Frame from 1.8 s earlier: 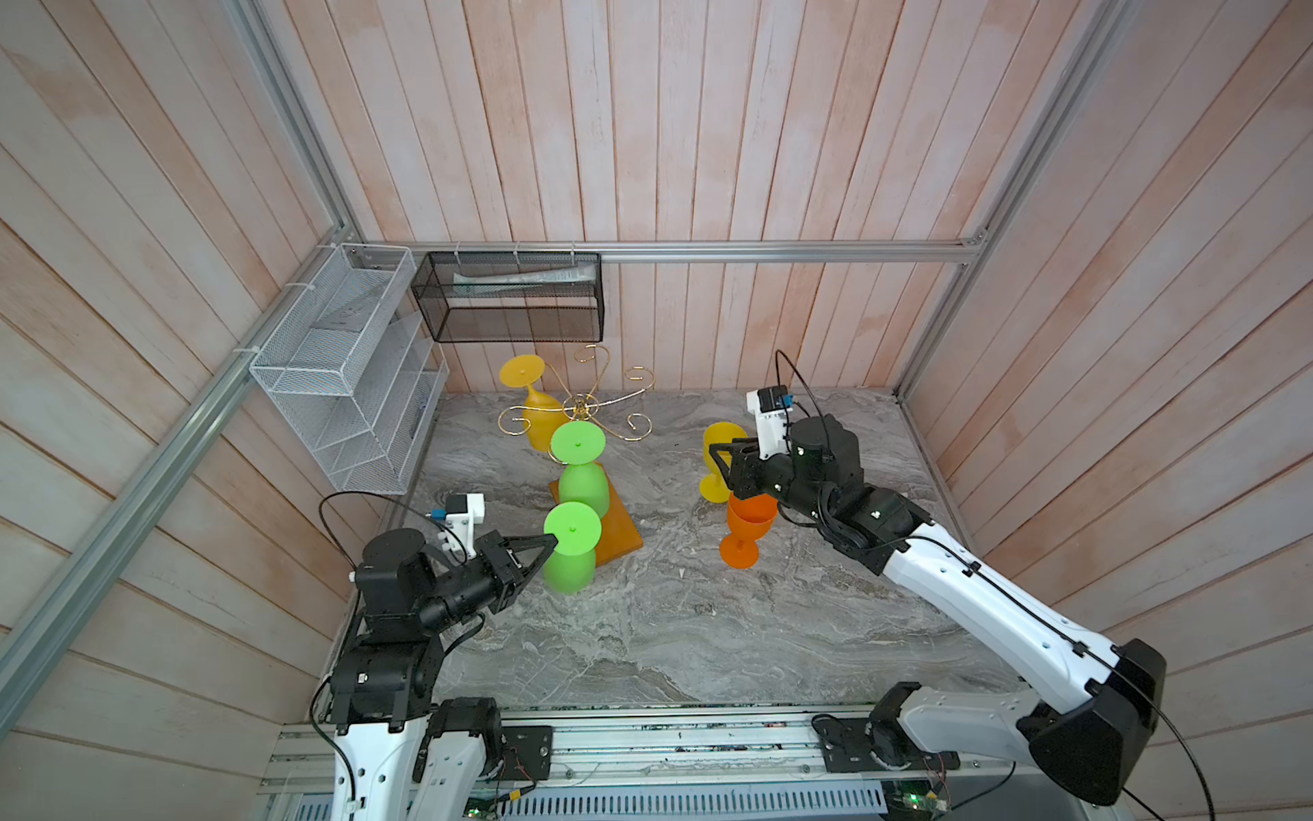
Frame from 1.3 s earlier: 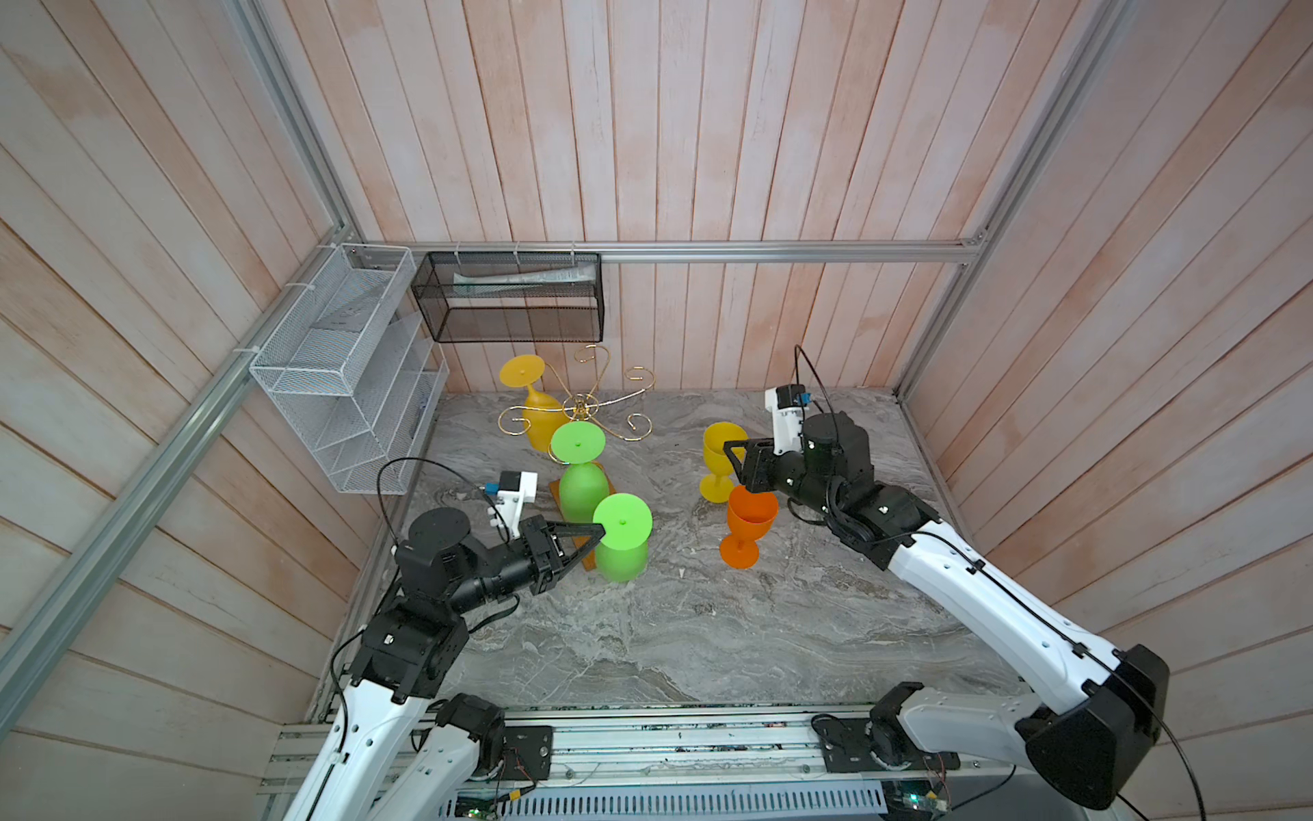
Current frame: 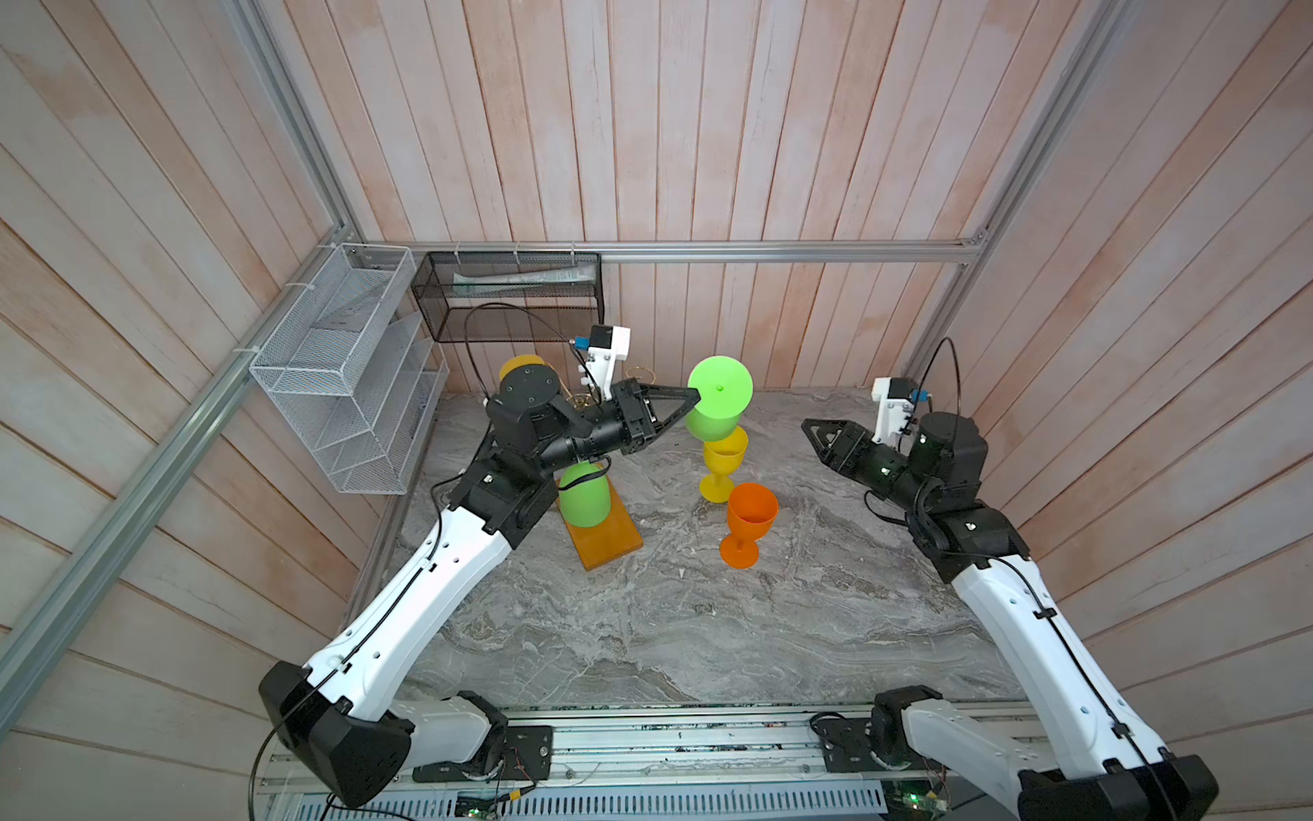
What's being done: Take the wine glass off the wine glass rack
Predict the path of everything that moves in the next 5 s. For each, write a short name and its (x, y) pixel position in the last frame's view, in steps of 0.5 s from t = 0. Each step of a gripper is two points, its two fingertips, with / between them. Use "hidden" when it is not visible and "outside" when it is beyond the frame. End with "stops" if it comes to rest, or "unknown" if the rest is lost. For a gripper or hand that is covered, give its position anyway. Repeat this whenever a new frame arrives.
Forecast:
green plastic wine glass: (718, 400) (753, 359) (763, 371) (772, 382) (782, 391) (789, 392) (796, 393) (796, 391) stops
robot's left gripper: (698, 396)/(698, 396) (744, 389)/(744, 390) (765, 421)/(766, 423) (785, 448)/(786, 449) (790, 453)/(790, 454) (794, 452)/(794, 453) (799, 455)/(800, 456) (803, 450)/(803, 451) (803, 446)/(803, 447) (801, 433)/(806, 448) (799, 425)/(807, 450)
robot's right gripper: (805, 423)/(817, 430) (839, 423)/(845, 435) (850, 417)/(852, 429) (855, 423)/(856, 435) (855, 431)/(856, 444) (852, 432)/(853, 445) (823, 439)/(825, 452) (819, 443)/(820, 447) (819, 439)/(820, 440) stops

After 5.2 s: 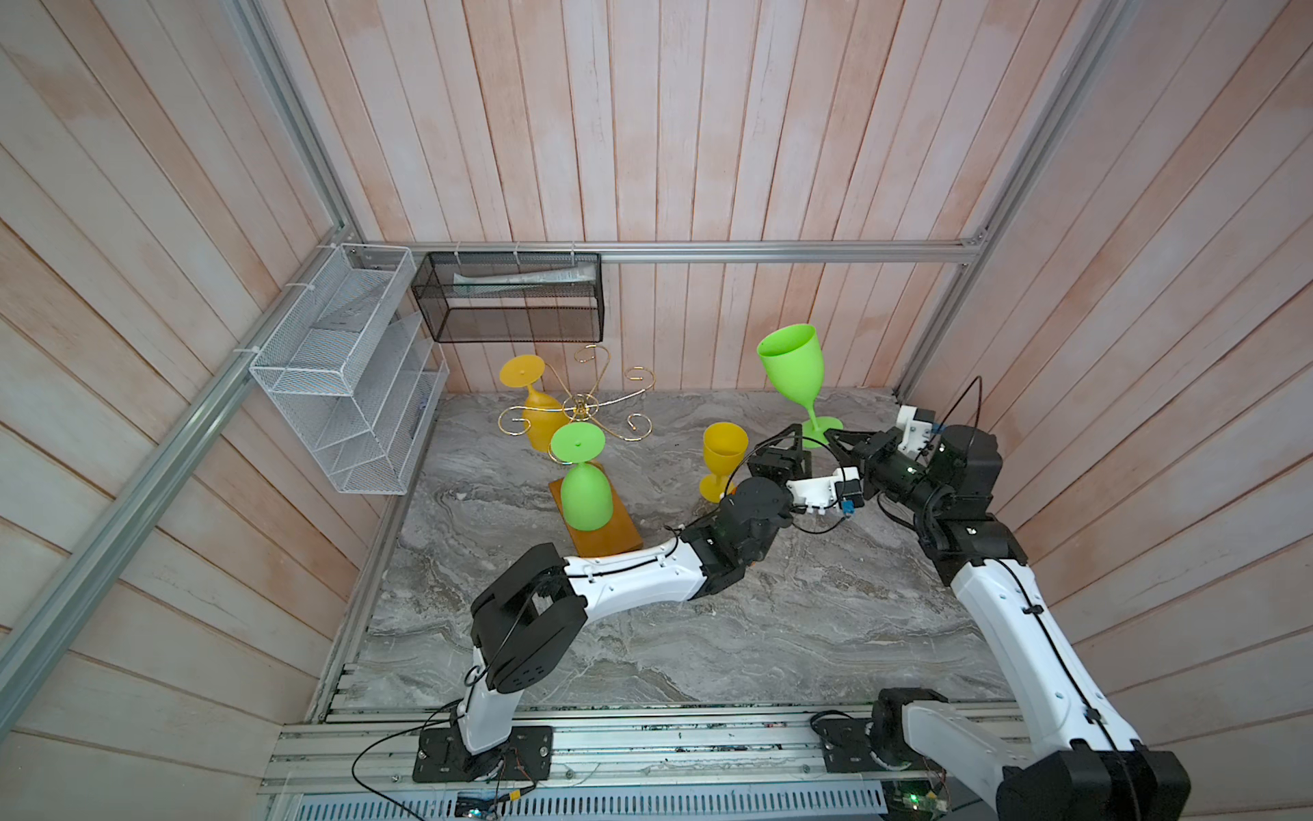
green plastic wine glass: (798, 382) (806, 376) (825, 374) (821, 392) (823, 398) (821, 399) (818, 400) (812, 394) (804, 397) (789, 439) (760, 501)
robot's left gripper: (798, 425)/(806, 450) (788, 418)/(801, 444) (779, 380)/(802, 410) (780, 335)/(801, 363) (799, 382)/(815, 406) (801, 385)/(812, 401) (813, 402)/(814, 403) (808, 399)/(808, 399) (801, 389)/(801, 390) (775, 444)/(775, 445) (723, 516)/(724, 517)
robot's right gripper: (827, 432)/(827, 432) (835, 427)/(835, 428) (850, 426)/(850, 427) (851, 443)/(851, 444) (858, 439)/(858, 440) (861, 436)/(861, 436) (861, 432)/(861, 433) (867, 424)/(876, 433) (874, 436)/(890, 453) (876, 442)/(892, 461) (869, 446)/(884, 464)

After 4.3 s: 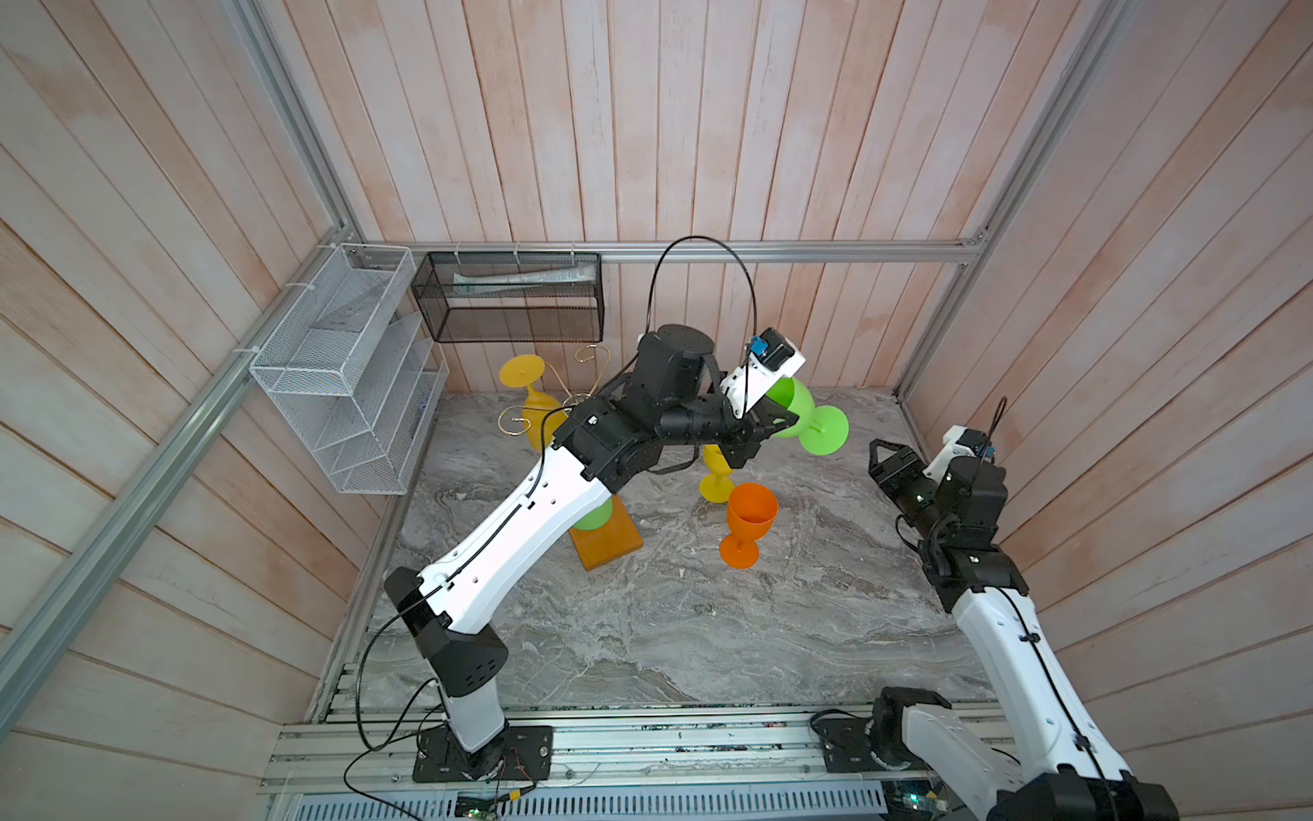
green plastic wine glass: (800, 415) (772, 476) (743, 538) (720, 587) stops
robot's left gripper: (794, 418)/(795, 419) (741, 481)/(742, 482) (715, 555)/(715, 556) (729, 595)/(730, 596) (735, 594)/(736, 595) (731, 584)/(740, 598) (726, 554)/(757, 601) (738, 498)/(784, 553) (654, 397)/(719, 433) (488, 393)/(545, 375) (499, 422)/(534, 397)
robot's right gripper: (875, 442)/(891, 461) (871, 444)/(887, 463) (866, 446)/(881, 465) (866, 446)/(881, 465) (858, 444)/(874, 463) (837, 417)/(857, 431) (840, 409)/(863, 423) (837, 409)/(863, 422) (813, 410)/(842, 418) (746, 431)/(778, 426) (680, 476)/(711, 450)

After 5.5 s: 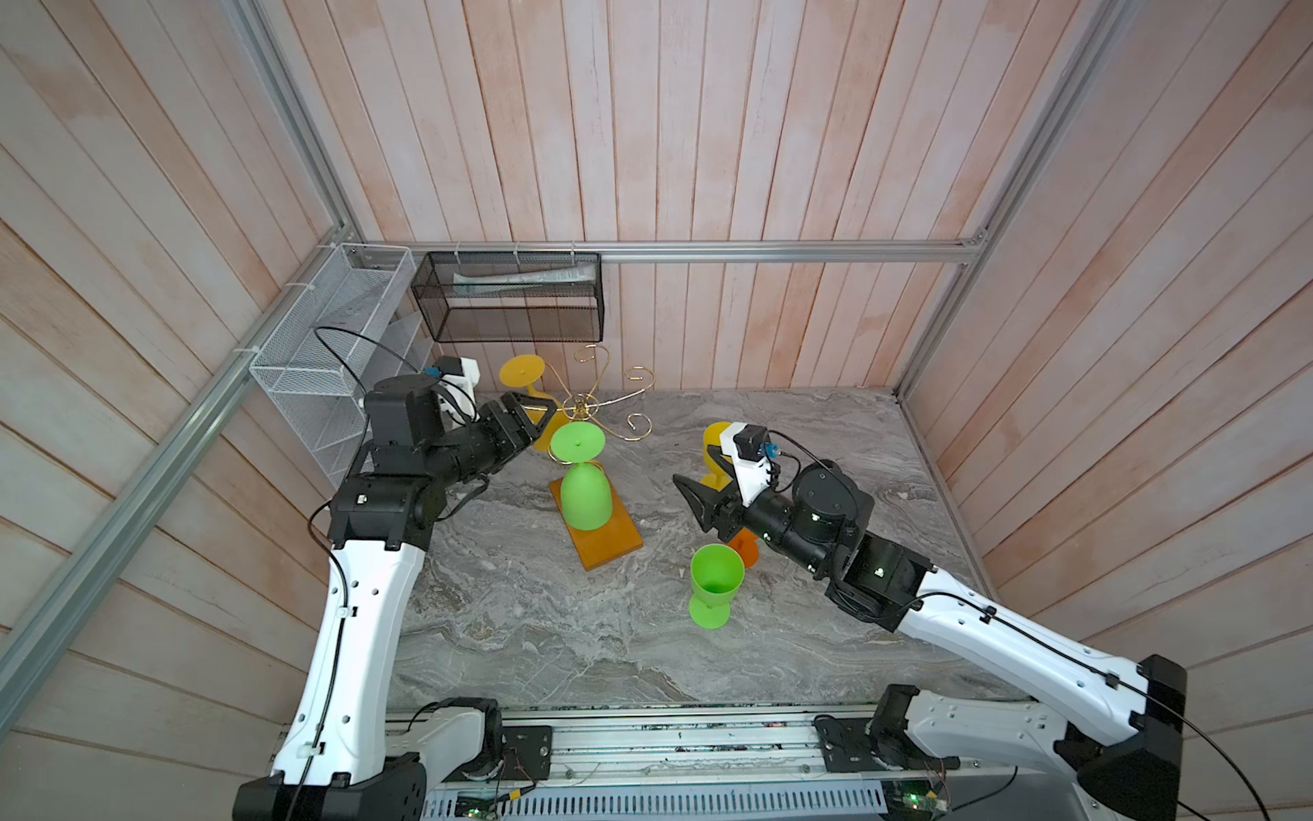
green plastic wine glass: (583, 474) (583, 474) (580, 474) (577, 474) (564, 472) (564, 466) (568, 456) (567, 457) (557, 463) (554, 460) (564, 448)
robot's left gripper: (528, 429)/(555, 406) (551, 434)/(578, 414) (560, 436)/(587, 417) (564, 436)/(585, 421) (574, 442)/(582, 436) (578, 445)/(579, 444) (578, 434)/(578, 434) (576, 437)/(577, 436) (565, 443)/(566, 443) (561, 436)/(562, 435) (572, 427)/(573, 426)

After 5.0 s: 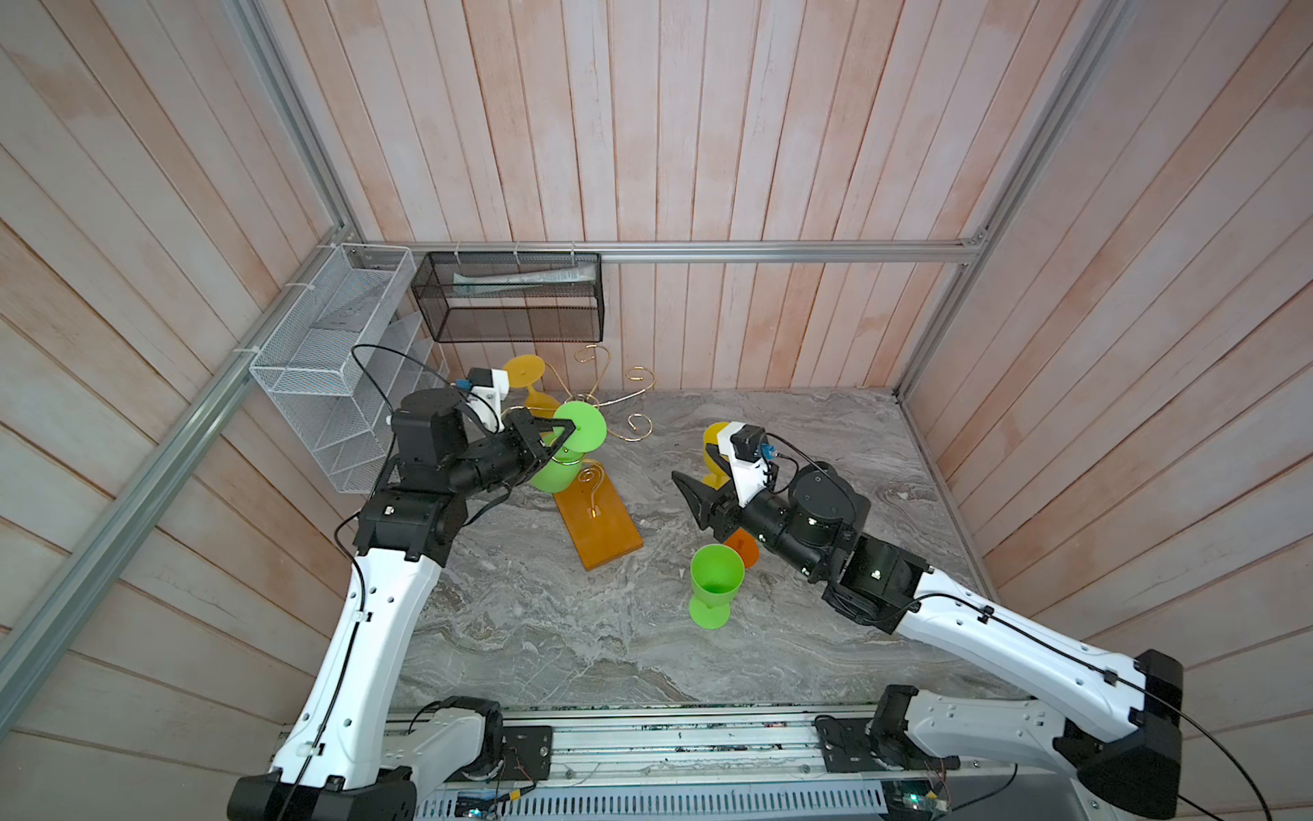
green plastic wine glass: (564, 447) (572, 446) (579, 451) (585, 462) (582, 471) (596, 488) (648, 508) (717, 506) (753, 460) (791, 440) (795, 419)
yellow plastic wine glass: (538, 404) (555, 399) (566, 396) stops
robot's left gripper: (573, 427)/(574, 426) (581, 427)/(582, 426) (591, 429)/(591, 428) (597, 444)/(598, 443) (588, 455)/(589, 454) (596, 475)/(597, 474) (651, 505)/(652, 504) (724, 506)/(725, 507) (766, 467)/(767, 468) (816, 464)/(817, 465) (811, 480)/(811, 481)
robot's right gripper: (674, 473)/(705, 449) (676, 472)/(707, 448) (677, 472)/(708, 448) (677, 472)/(708, 448) (677, 472)/(707, 448) (682, 467)/(713, 448) (729, 437)/(757, 433) (787, 424)/(813, 430) (832, 436)/(851, 450) (859, 439)/(872, 457) (869, 449)/(875, 468)

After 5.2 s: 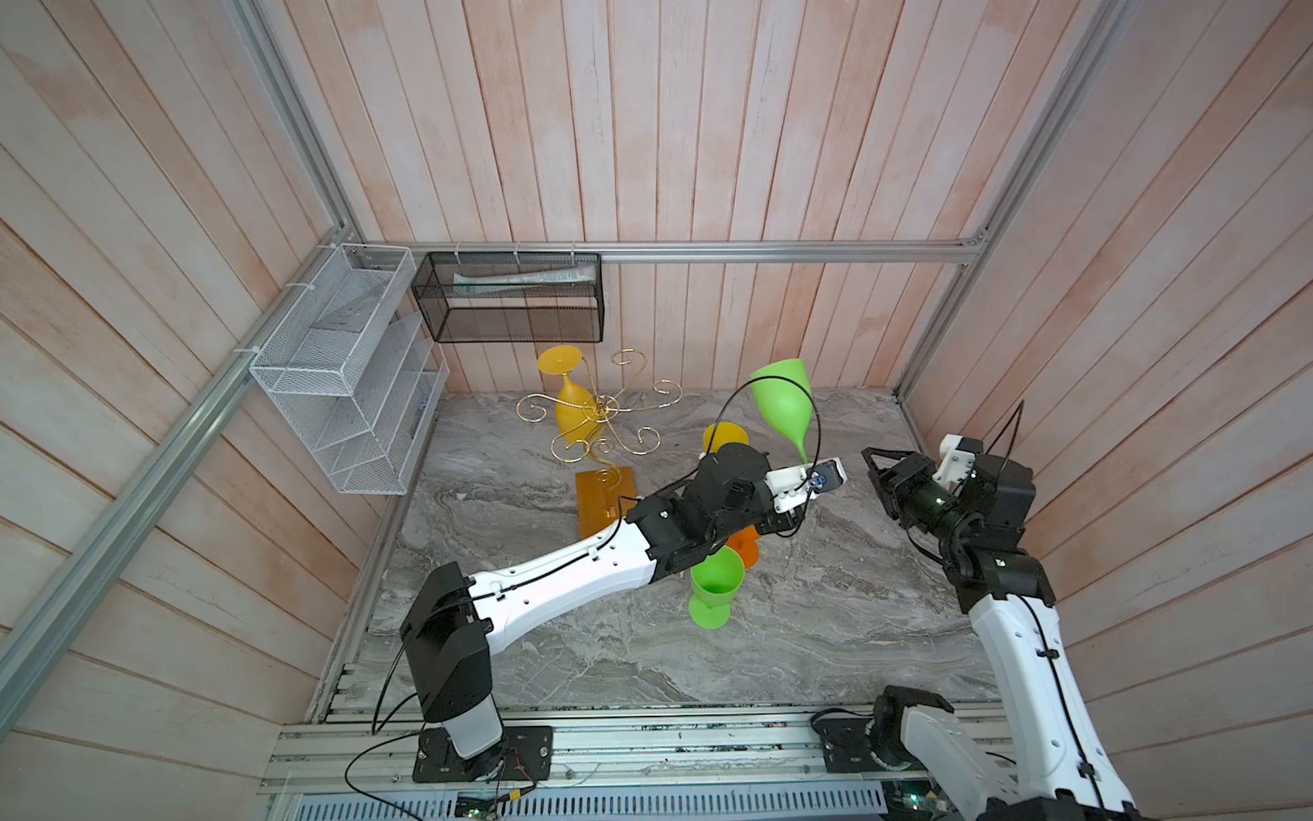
green plastic wine glass: (790, 413) (798, 409) (806, 406) (812, 404) (815, 401) (815, 399) (810, 403) (809, 403) (817, 398) (831, 396) (833, 406)
robot's left gripper: (809, 473)/(809, 475) (812, 456)/(812, 457) (813, 466)/(813, 467) (812, 456)/(812, 457) (817, 449)/(817, 450) (827, 456)/(827, 457) (827, 452)/(829, 462) (822, 440)/(828, 463) (812, 437)/(820, 465) (803, 426)/(817, 461) (791, 371)/(815, 412)
robot's right gripper: (866, 451)/(871, 469) (859, 444)/(861, 462) (843, 440)/(844, 457) (840, 438)/(841, 455) (840, 438)/(842, 455) (838, 443)/(838, 451) (838, 443)/(838, 444) (841, 442)/(841, 443) (843, 437)/(843, 438) (863, 433)/(863, 434) (867, 444)/(867, 445)

